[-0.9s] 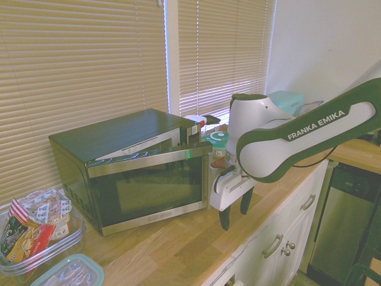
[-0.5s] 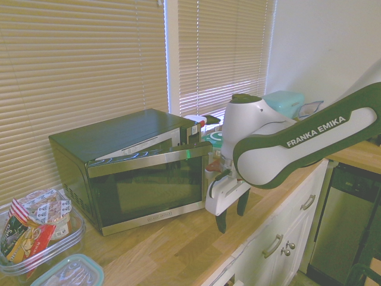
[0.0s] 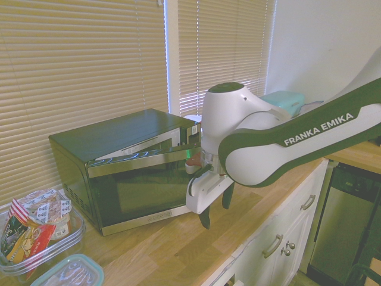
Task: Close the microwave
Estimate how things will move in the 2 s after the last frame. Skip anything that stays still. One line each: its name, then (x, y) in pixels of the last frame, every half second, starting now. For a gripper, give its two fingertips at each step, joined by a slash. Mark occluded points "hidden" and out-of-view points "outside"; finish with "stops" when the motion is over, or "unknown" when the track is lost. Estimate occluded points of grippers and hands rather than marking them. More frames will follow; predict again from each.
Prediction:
microwave door: (152, 187) (152, 187) (147, 180) (144, 178) (142, 177)
gripper: (221, 204)/(204, 221) (198, 177)/(179, 191) (182, 160)/(163, 172) (175, 155)/(156, 165) (172, 155)/(153, 163)

